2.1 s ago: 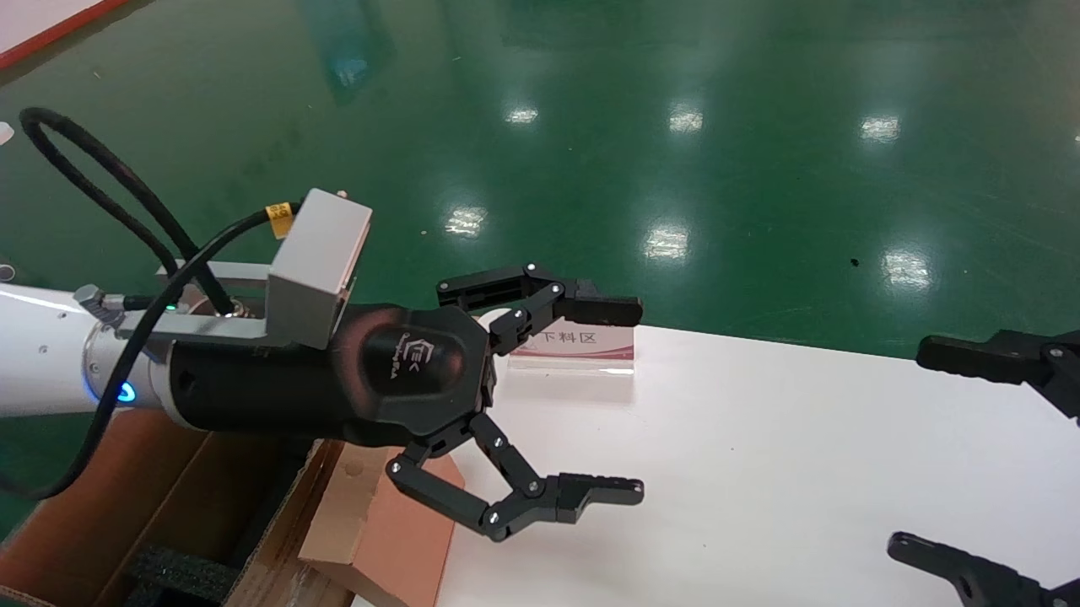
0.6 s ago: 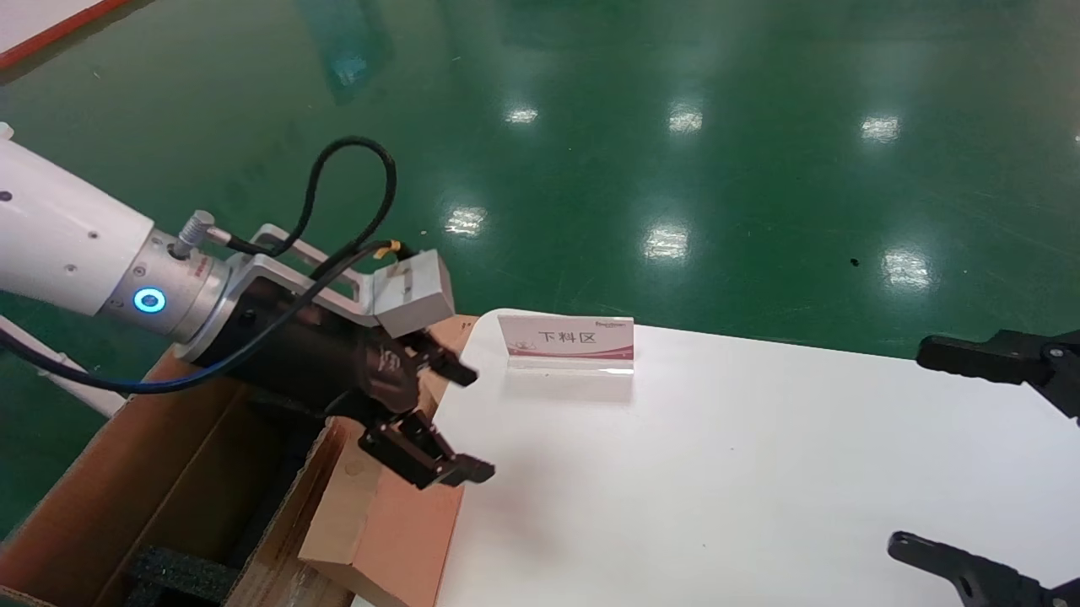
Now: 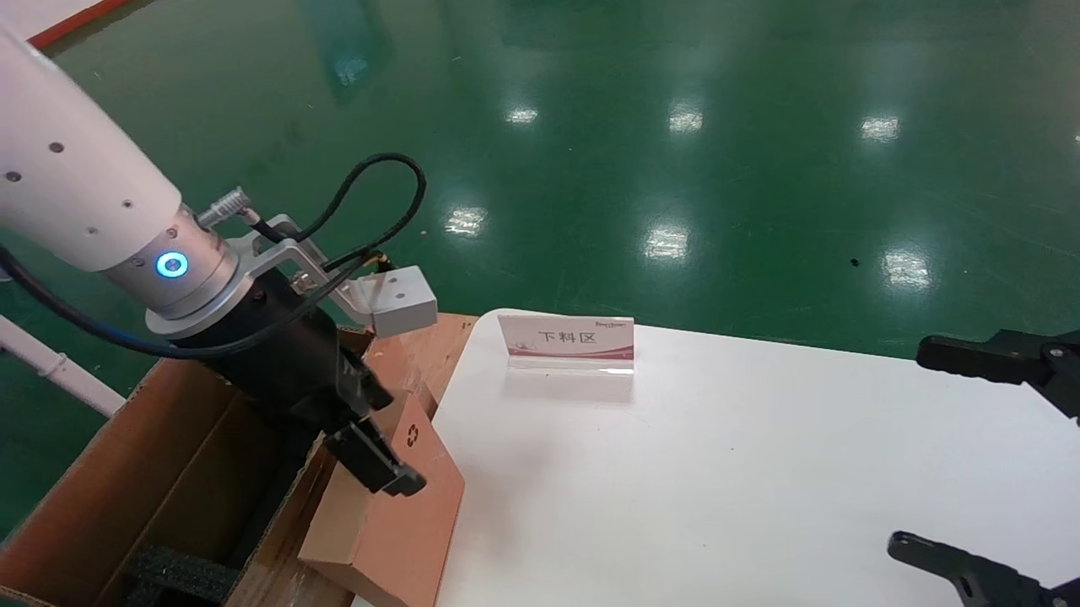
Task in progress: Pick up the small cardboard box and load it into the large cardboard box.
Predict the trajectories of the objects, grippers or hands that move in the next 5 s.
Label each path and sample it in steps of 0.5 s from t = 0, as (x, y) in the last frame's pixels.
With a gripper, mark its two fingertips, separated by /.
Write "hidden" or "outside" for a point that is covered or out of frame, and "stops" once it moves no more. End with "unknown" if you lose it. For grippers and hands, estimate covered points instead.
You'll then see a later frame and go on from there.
small cardboard box: (386, 509) (386, 509) (386, 509) (384, 509) (383, 509) (382, 509) (374, 510) (370, 384) (370, 172) (181, 250) (132, 359)
robot's left gripper: (424, 501)/(408, 427) (362, 527)/(334, 458) (380, 512)/(347, 449) (394, 501)/(360, 442) (393, 519)/(359, 460) (393, 518)/(360, 460) (391, 513)/(365, 467) (397, 449)/(383, 428) (360, 204)/(350, 192) (207, 238)/(196, 226) (140, 331)/(129, 321)
robot's right gripper: (1032, 573)/(1047, 387) (1032, 573)/(1047, 387) (1032, 573)/(1047, 387) (1032, 573)/(1047, 387) (1032, 573)/(1048, 387) (1030, 569)/(1045, 388) (1011, 542)/(1025, 400) (991, 494)/(999, 428) (988, 466)/(990, 450) stops

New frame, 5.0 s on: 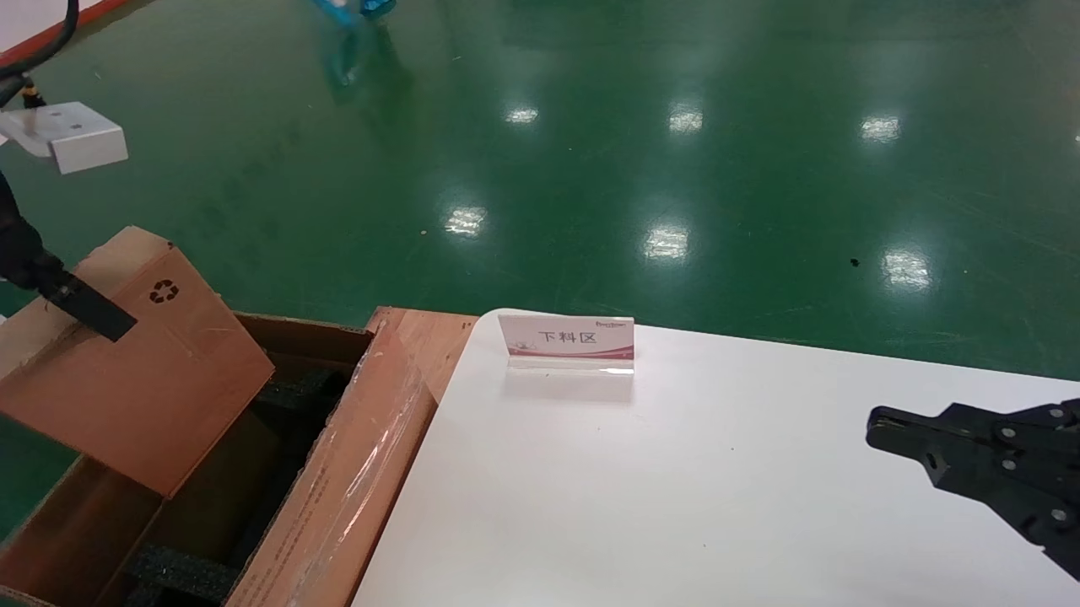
small cardboard box: (132, 359) (125, 396) (127, 430) (136, 439) (141, 444) (145, 452) (146, 467) (158, 471) (204, 488) (241, 511) (241, 511)
robot's left gripper: (140, 331)/(129, 321) (139, 372)/(127, 364) (144, 408)/(132, 400) (147, 412)/(136, 405) (150, 414)/(139, 407) (153, 429)/(142, 423) (151, 448)/(140, 441) (153, 450)/(135, 439) (164, 449)/(127, 427) (250, 354)/(202, 321) (328, 266)/(279, 227)
robot's right gripper: (988, 463)/(989, 454) (988, 476)/(993, 441) (1000, 519)/(1011, 412) (1022, 558)/(1037, 392) (1033, 572)/(1048, 387) stops

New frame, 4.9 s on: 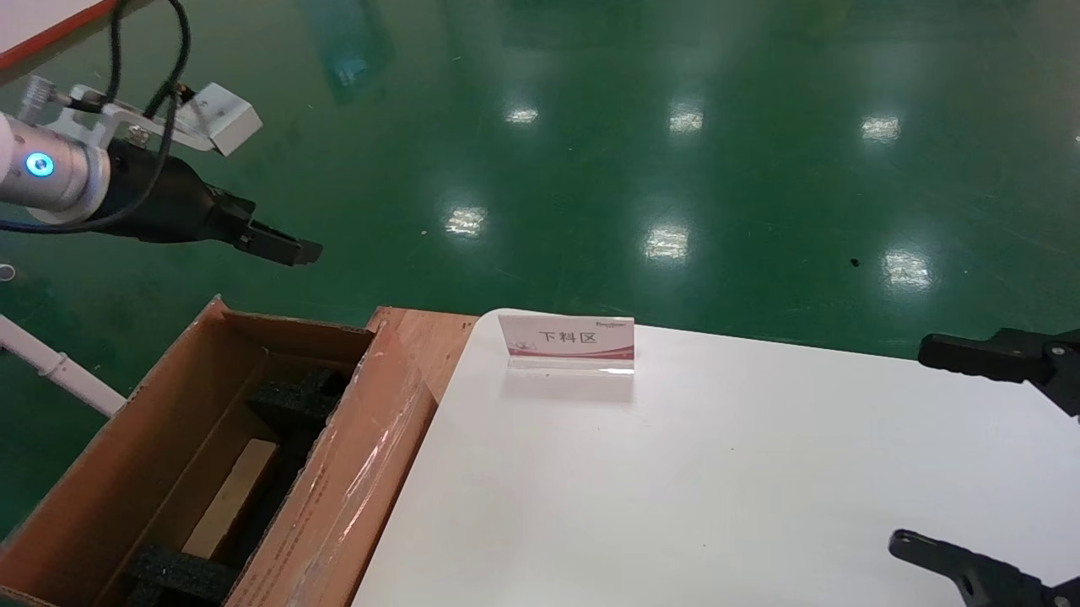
robot's left gripper: (322, 271)/(273, 233) (379, 288)/(337, 245) (507, 356)/(479, 300) (611, 426)/(595, 345) (666, 484)/(663, 361) (637, 516)/(646, 348) stops

